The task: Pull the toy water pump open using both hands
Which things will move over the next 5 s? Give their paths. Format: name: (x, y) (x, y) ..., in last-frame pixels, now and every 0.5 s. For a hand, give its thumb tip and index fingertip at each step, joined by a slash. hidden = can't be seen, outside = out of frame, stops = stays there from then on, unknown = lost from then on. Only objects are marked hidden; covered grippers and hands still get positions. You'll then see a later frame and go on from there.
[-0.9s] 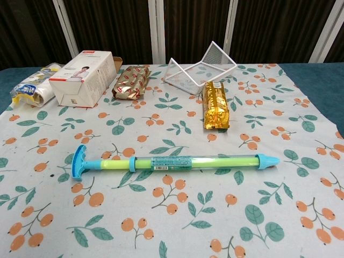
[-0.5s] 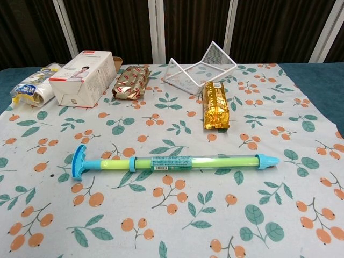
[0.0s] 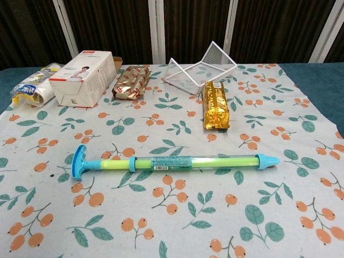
green and blue toy water pump: (173, 163) (173, 163) (173, 163) (173, 163) (173, 163) (173, 163) (172, 163) (176, 162) (184, 160) (188, 161) (192, 163)
left robot hand: outside outside (49, 145)/(62, 123) (74, 153)/(86, 132) (100, 165)/(109, 147) (104, 171)/(110, 156) (101, 168)/(105, 157) (104, 162)/(108, 152) (111, 158)/(114, 148) (116, 159)/(118, 149) (119, 162)/(121, 151)
right robot hand: outside outside outside outside outside outside outside outside (320, 159)/(294, 113) (301, 163)/(283, 131) (287, 171)/(278, 151)

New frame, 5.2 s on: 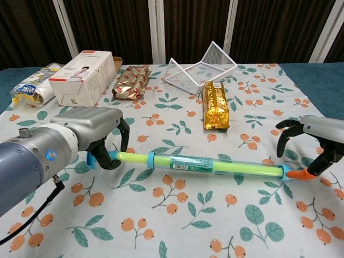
green and blue toy water pump: (193, 164) (195, 165) (196, 165) (198, 166) (200, 159) (202, 150) (199, 146) (193, 144) (194, 151) (197, 159) (197, 159)
left robot hand: (120, 162)/(123, 152) (121, 163)/(124, 153) (122, 164)/(124, 154) (123, 166)/(125, 156) (122, 165)/(123, 154) (104, 158)/(105, 147) (78, 153)/(82, 142) (60, 149)/(63, 138) (46, 154)/(61, 124) (32, 160)/(59, 107) (19, 159)/(46, 99)
right robot hand: (286, 174)/(279, 156) (284, 180)/(279, 164) (283, 181)/(278, 165) (284, 179)/(281, 165) (291, 166)/(289, 152) (313, 156)/(311, 141) (331, 153)/(329, 139) (339, 152)/(337, 138) (343, 154)/(336, 134) (343, 153)/(333, 120) (343, 148)/(333, 105)

